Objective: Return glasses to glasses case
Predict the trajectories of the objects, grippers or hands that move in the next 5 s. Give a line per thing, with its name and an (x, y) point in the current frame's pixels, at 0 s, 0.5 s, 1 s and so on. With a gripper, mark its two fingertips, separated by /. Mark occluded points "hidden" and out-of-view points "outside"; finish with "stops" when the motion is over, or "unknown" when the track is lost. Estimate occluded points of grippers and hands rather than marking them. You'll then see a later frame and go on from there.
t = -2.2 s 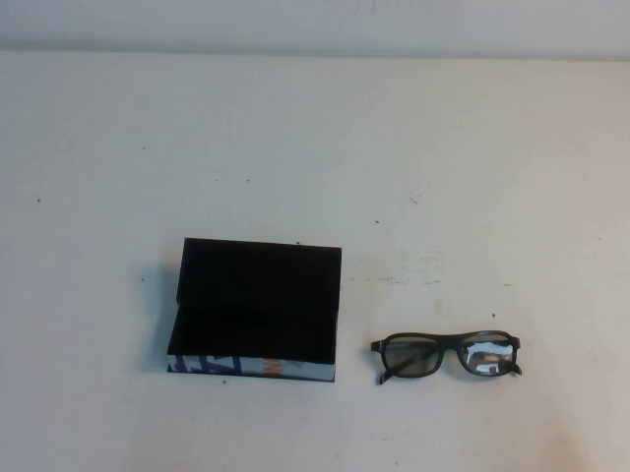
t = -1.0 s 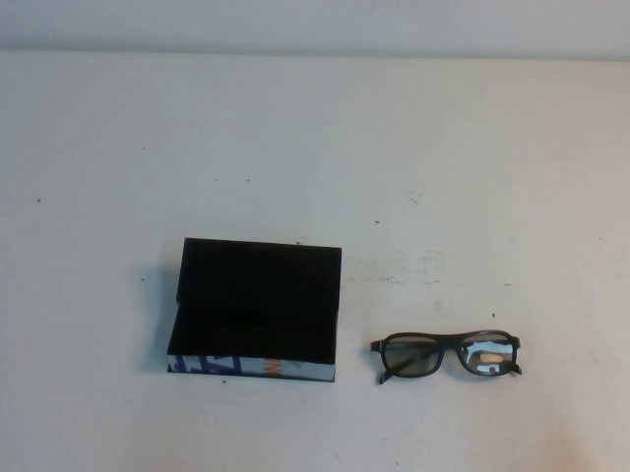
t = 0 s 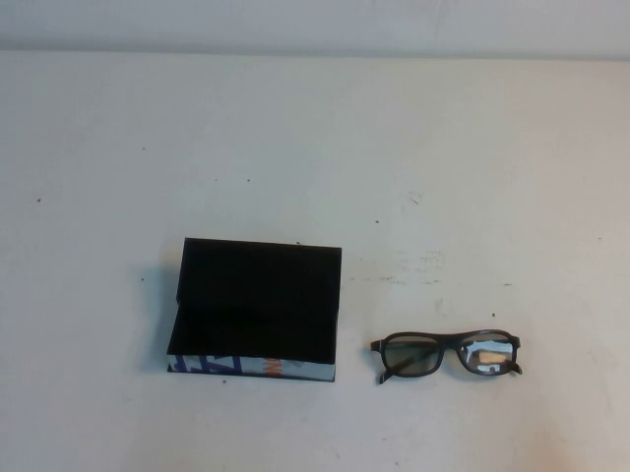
robot's right gripper: outside outside (608, 399)/(608, 399) (558, 409)/(558, 409) (466, 412)/(466, 412) (469, 370)/(468, 346) (449, 362)/(442, 328) (451, 362)/(445, 331) (451, 370)/(444, 339) (454, 364)/(449, 342) (454, 358)/(452, 349)

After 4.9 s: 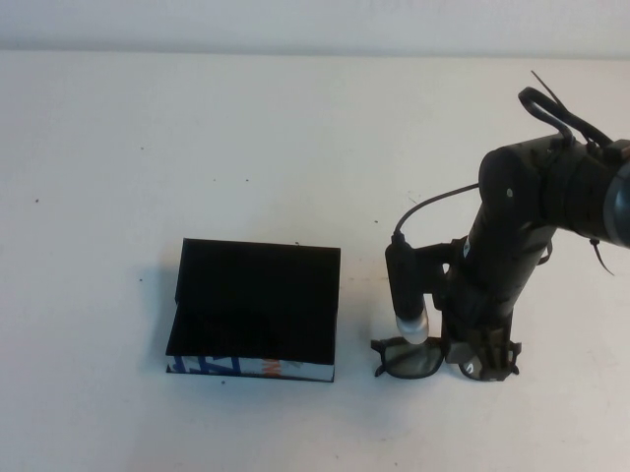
dark-framed glasses: (447, 358) (454, 351) (332, 331) (256, 325) (257, 326) (257, 329) (257, 332) (257, 335) stops
robot's right gripper: (454, 358)/(451, 348) (456, 354)/(456, 353) (341, 322)/(341, 320) (253, 323)/(253, 321) (258, 331)/(258, 330) (258, 331)/(258, 330) (258, 335)/(258, 333) (259, 337)/(259, 335) (257, 328)/(257, 310) (270, 301)/(277, 285) (382, 240)/(382, 240)

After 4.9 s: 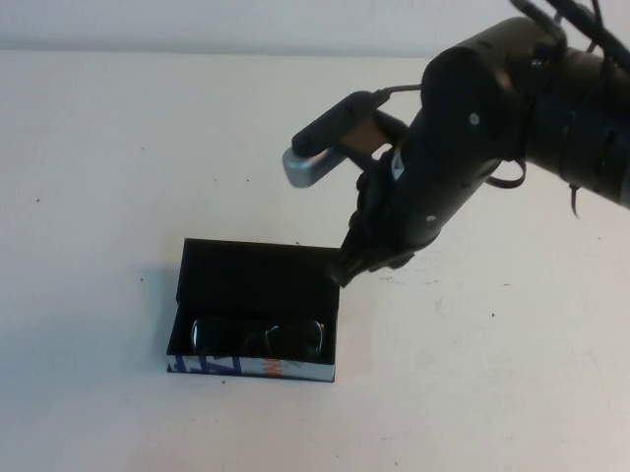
black glasses case: (255, 309) (255, 309) (255, 309) (255, 309) (255, 309) (255, 309) (255, 309) (255, 313) (253, 332) (252, 340) (252, 340)
robot's left gripper: outside outside outside (115, 419)/(115, 419) (208, 377)/(208, 377) (235, 381)/(235, 381) (238, 382)/(238, 382) (238, 382)/(238, 382) (238, 382)/(238, 382) (237, 389)/(237, 389) (189, 357)/(189, 357)
robot's right gripper: (368, 256)/(368, 256) (385, 223)/(385, 223) (373, 228)/(373, 228) (361, 233)/(361, 233) (352, 191)/(352, 191) (317, 189)/(317, 189) (299, 235)/(299, 235) (285, 242)/(285, 242) (265, 264)/(265, 264) (284, 333)/(284, 333) (290, 347)/(290, 347)

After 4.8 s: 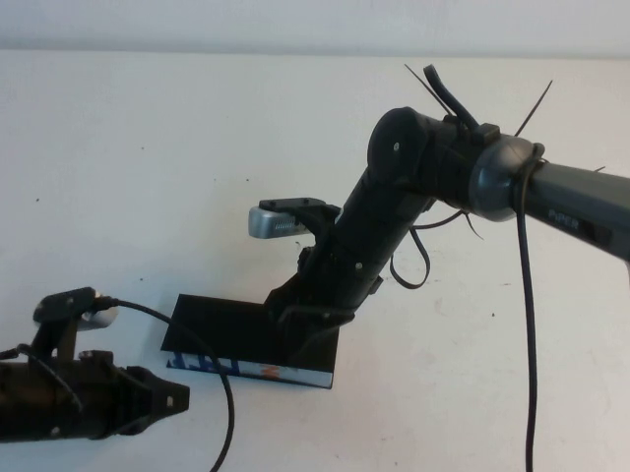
robot's left gripper: (205, 396)/(205, 396) (66, 262)/(66, 262) outside outside outside outside outside outside stops
robot's right gripper: (290, 352)/(290, 352) (318, 300)/(318, 300) (448, 284)/(448, 284) (540, 328)/(540, 328) (542, 338)/(542, 338) outside outside outside outside stops

